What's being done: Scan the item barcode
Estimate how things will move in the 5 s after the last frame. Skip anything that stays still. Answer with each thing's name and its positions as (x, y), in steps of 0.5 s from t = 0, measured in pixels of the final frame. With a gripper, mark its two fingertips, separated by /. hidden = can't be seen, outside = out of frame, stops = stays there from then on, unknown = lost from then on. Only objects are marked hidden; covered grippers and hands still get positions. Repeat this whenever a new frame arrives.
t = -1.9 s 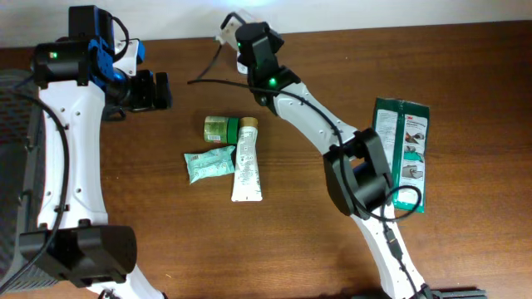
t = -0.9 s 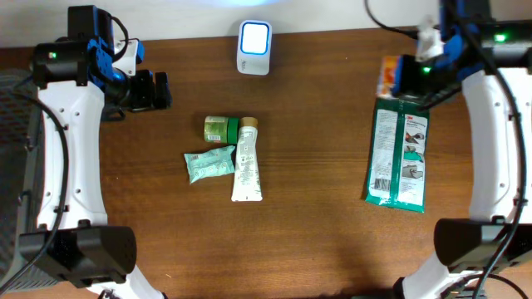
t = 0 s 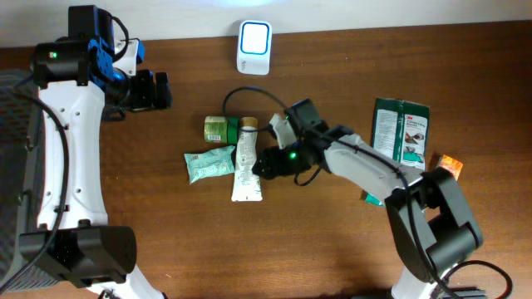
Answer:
white tube with gold cap: (247, 160) (245, 159) (273, 171) (280, 177) (283, 190) (283, 189) (280, 189) (271, 174) (288, 165) (293, 162) (292, 164)
robot's right gripper: (256, 171)/(275, 166) (244, 168)/(253, 168) (269, 180)/(269, 180) (274, 124)/(274, 124) (286, 167)/(292, 163) (288, 215)/(304, 184) (294, 203)/(294, 202) (283, 183)/(283, 183) (315, 165)/(334, 164) (294, 175)/(308, 167) (298, 175)/(298, 175)

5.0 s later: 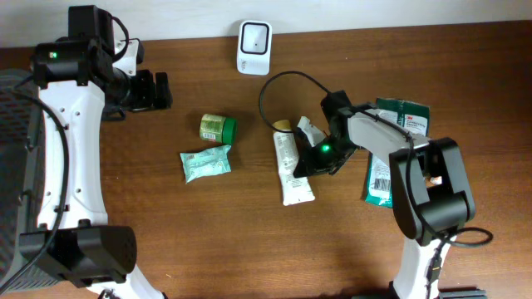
small orange tissue pack: (446, 172) (446, 172) hidden (446, 172) (446, 172) (446, 172) hidden hidden (461, 176) stops
white tube with gold cap: (292, 164) (299, 160) (275, 115) (273, 40) (273, 32) (299, 49) (364, 122) (400, 139) stops
small jar with green lid: (218, 129) (218, 129) (218, 129) (218, 129) (218, 129) (218, 129) (218, 129) (218, 129) (218, 129) (268, 141) (312, 151)
green and white 3M package: (399, 154) (399, 154) (399, 154) (399, 154) (399, 154) (399, 154) (404, 154) (423, 158) stops
robot's right gripper: (298, 175)/(298, 175) (297, 178)/(306, 173) (274, 136)/(274, 136) (279, 47)/(280, 47) (286, 38)/(287, 38) (292, 39)/(293, 39) (364, 157)/(364, 157) (328, 113)/(362, 106) (222, 121)/(242, 100) (226, 138)/(236, 125) (318, 155)/(335, 146)

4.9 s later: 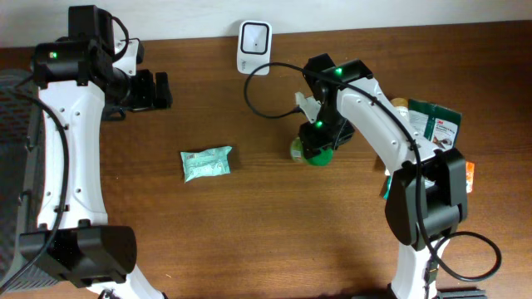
small orange tissue pack: (461, 176) (461, 176) (461, 176) (461, 176) (461, 176) (461, 176) (461, 176) (461, 176) hidden hidden (470, 184)
white tube with gold cap: (400, 139) (400, 139) (400, 139) (400, 139) (400, 139) (400, 139) (400, 139) (400, 139) (405, 140) (412, 143) (412, 143)
small jar with green lid: (311, 151) (316, 151) (315, 151) (310, 141) (291, 101) (273, 63) hidden hidden (360, 111) (396, 120) (396, 120)
green and white 3M package: (423, 158) (423, 158) (423, 158) (423, 158) (423, 158) (423, 158) (423, 158) (423, 158) (426, 161) (431, 166) (431, 166)
robot's right gripper: (307, 153)/(323, 145) (301, 148)/(335, 132) (299, 147)/(332, 137) (307, 147)/(327, 143) (301, 82)/(305, 87) (268, 53)/(285, 43) (252, 21)/(263, 3) (260, 52)/(272, 37) (375, 108)/(391, 101) (349, 66)/(384, 67) (217, 147)/(238, 151)

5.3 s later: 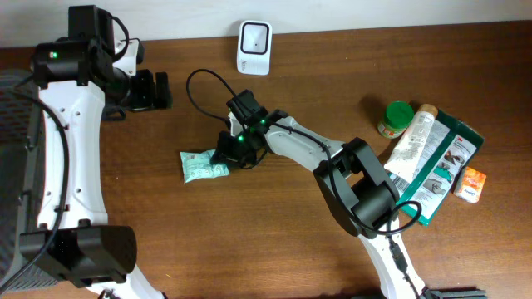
light teal wipes packet: (205, 164) (293, 104) (295, 28) (268, 20) (266, 8) (348, 72) (391, 119) (430, 166) stops
robot's right gripper: (212, 163)/(218, 164) (307, 100)/(307, 100) (312, 39)/(312, 39) (266, 12)/(266, 12) (267, 3)/(267, 3) (358, 57)/(358, 57) (433, 148)/(449, 154) (418, 113)/(472, 115) (416, 111)/(477, 101) (353, 181)/(397, 167) (350, 187)/(392, 173)

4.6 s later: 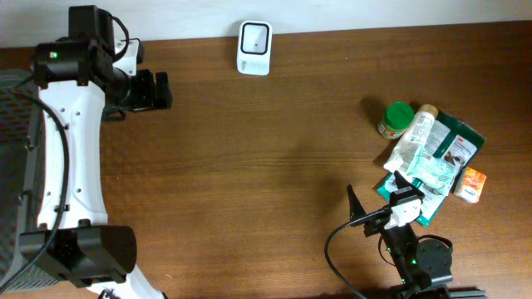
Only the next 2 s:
robot's left gripper: (128, 106)/(172, 99) (127, 106)/(171, 99) (117, 148)/(169, 151) (125, 193)/(172, 193) (125, 193)/(172, 193)

